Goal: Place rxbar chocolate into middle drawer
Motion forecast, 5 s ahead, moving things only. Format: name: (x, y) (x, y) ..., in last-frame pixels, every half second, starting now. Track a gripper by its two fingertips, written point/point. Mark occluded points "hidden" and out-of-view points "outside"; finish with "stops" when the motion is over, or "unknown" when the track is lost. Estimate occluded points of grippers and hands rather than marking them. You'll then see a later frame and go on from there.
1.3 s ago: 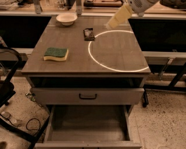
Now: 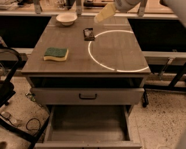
dark chocolate rxbar: (89, 34) (89, 34) (89, 34) (89, 34) (89, 34) (89, 34) (89, 34) (89, 34) (89, 35) (89, 34) (94, 30)
robot gripper with yellow fingers: (95, 21)/(120, 10) (91, 25)/(117, 16) (86, 28)/(115, 23) (82, 31)/(112, 28) (80, 33)/(108, 30) (78, 36)/(105, 32) (76, 37)/(103, 33) (78, 37)/(99, 34) (83, 36)/(93, 34) (84, 35)/(93, 34) (88, 32)/(98, 30)

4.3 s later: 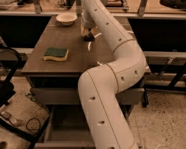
dark chocolate rxbar: (89, 35) (91, 32) (99, 26) (113, 22) (127, 18) (141, 22) (155, 42) (160, 52) (163, 64) (163, 81) (158, 110)
robot gripper with yellow fingers: (83, 36)/(93, 34) (86, 33)/(95, 32) (93, 29)/(103, 27) (107, 25)/(114, 21) (121, 21)/(126, 15) (134, 25)/(138, 18) (146, 44)/(151, 36) (152, 56)/(157, 48) (157, 67)/(162, 59) (157, 83)/(164, 74) (153, 112)/(160, 102)

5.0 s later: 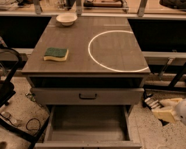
dark chocolate rxbar: (158, 110) (146, 122) (142, 127) (138, 126) (128, 125) (107, 126) (91, 126) (83, 125) (79, 125) (80, 124) (82, 124)
robot gripper with yellow fingers: (153, 112)/(160, 102) (143, 125)/(145, 113) (140, 131)/(140, 117) (136, 130)/(137, 117) (125, 130)/(126, 117) (104, 131)/(106, 119) (89, 131)/(90, 119) (81, 130)/(83, 119) (77, 129)/(80, 119) (78, 128)/(81, 118) (79, 127)/(83, 118)

